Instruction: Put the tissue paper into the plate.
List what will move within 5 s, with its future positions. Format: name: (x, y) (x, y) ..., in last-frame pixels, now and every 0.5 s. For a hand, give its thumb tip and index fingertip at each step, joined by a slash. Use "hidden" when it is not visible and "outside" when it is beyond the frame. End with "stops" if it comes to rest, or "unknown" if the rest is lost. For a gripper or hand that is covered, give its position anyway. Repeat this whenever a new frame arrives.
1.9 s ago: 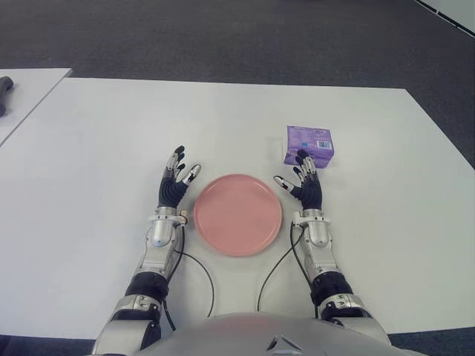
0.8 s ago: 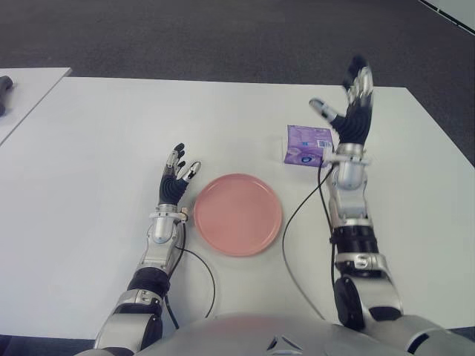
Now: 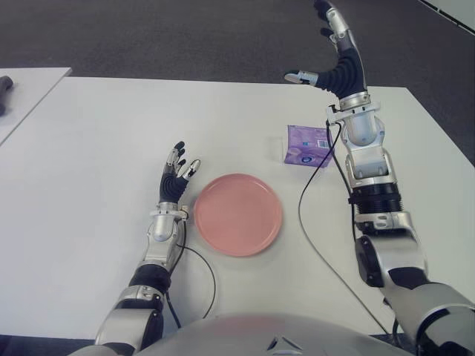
right robot hand: (285, 76)/(318, 3) (272, 89)/(283, 34) (272, 123)/(279, 91) (278, 130)/(287, 100) (283, 133)/(293, 105) (286, 135)/(298, 110) (290, 138)/(303, 114) (286, 145)/(298, 123) (284, 148)/(296, 126) (283, 151)/(294, 128) (284, 154)/(293, 128)

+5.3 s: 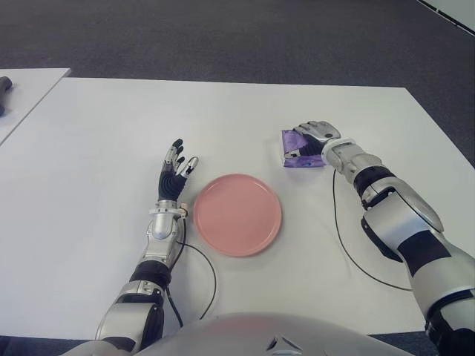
purple tissue pack: (306, 148) (307, 149) (309, 151) (309, 152) (308, 153) (305, 155) (298, 159) stops
right robot hand: (284, 156)/(293, 129) (286, 157)/(294, 131) (288, 159)/(295, 133) (287, 160)/(297, 133) (291, 148)/(300, 129) (295, 134)/(303, 123) (301, 125)/(302, 117) (302, 125)/(304, 117) (299, 129)/(303, 118) (300, 129)/(304, 118) (308, 113)/(314, 95)

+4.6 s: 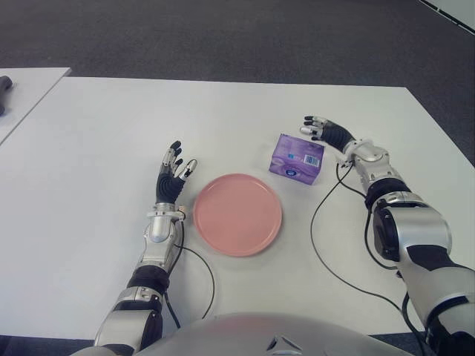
right robot hand: (300, 129)/(304, 118) (310, 109)/(317, 89) (322, 99)/(327, 70) (311, 108)/(313, 76) (296, 124)/(295, 92) (275, 153)/(275, 125) (268, 162)/(270, 134) (269, 163)/(270, 135) (272, 163)/(273, 135) (282, 162)/(282, 133) (291, 164)/(289, 132)

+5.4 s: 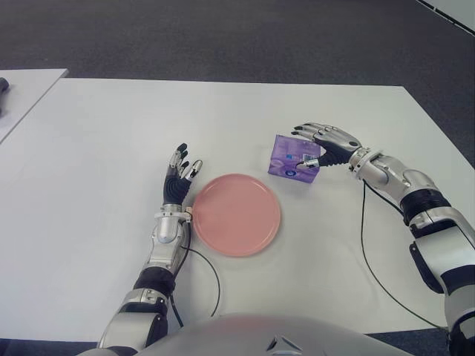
right robot hand: (296, 166)/(292, 133) (293, 170)/(288, 138) (287, 174)/(283, 143) (283, 175)/(281, 144) (282, 175)/(280, 143) (282, 174)/(280, 143) (281, 175)/(280, 144) (278, 176)/(281, 146) (276, 178)/(282, 148) stops

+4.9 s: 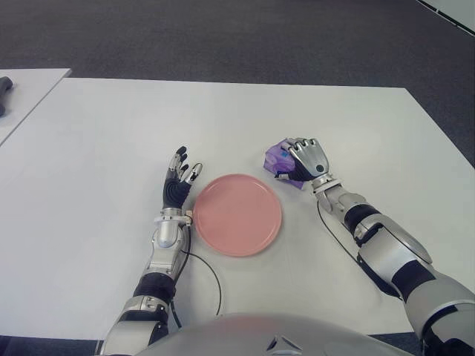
purple tissue pack: (289, 163) (289, 164) (288, 163) (286, 151) (288, 135) (284, 131) (272, 141) (250, 178) (243, 197) (240, 201) (237, 205)
right robot hand: (275, 176)/(282, 147) (275, 176)/(282, 147) (274, 174)/(282, 145) (272, 158)/(284, 130) (272, 139)/(289, 107) (269, 136)/(286, 102) (256, 151)/(271, 114) (236, 195)/(238, 156) (231, 218)/(225, 180) (228, 223)/(220, 186) (226, 227)/(216, 192)

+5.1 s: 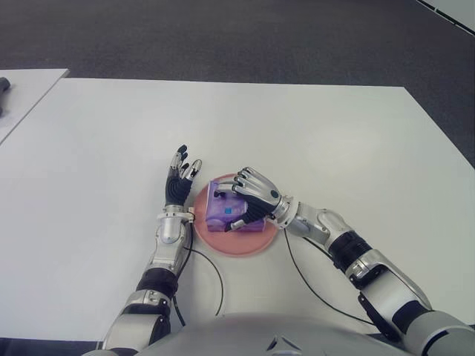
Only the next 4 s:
right robot hand: (226, 228)/(215, 194) (232, 225)/(217, 182) (238, 222)/(219, 171) (250, 205)/(236, 150) (273, 165)/(274, 114) (295, 126)/(312, 77) (298, 126)/(320, 83) (296, 136)/(320, 98) (295, 136)/(319, 98)

